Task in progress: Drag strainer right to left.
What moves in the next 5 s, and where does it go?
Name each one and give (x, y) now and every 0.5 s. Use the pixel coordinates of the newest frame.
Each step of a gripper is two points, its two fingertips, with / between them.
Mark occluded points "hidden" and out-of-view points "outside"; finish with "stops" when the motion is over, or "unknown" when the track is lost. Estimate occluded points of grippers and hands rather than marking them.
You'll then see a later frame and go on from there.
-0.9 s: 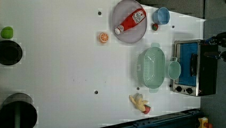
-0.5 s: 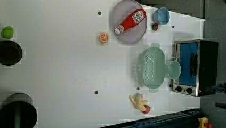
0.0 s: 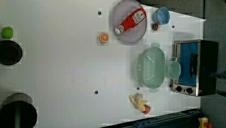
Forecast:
green oval strainer: (151, 68) (151, 68) (151, 68) (146, 70) (145, 69) (139, 68) (130, 68) (119, 69) (108, 67) (100, 68) (89, 69)
black robot gripper: (209, 75)/(214, 91) (182, 69)/(186, 84) (155, 62)/(158, 76) (137, 63)/(139, 78) (135, 64)/(135, 79) (130, 64)/(129, 79) (119, 64)/(119, 79) (106, 64)/(107, 80) (94, 60)/(95, 77) (85, 62)/(86, 80) (73, 62)/(74, 81)

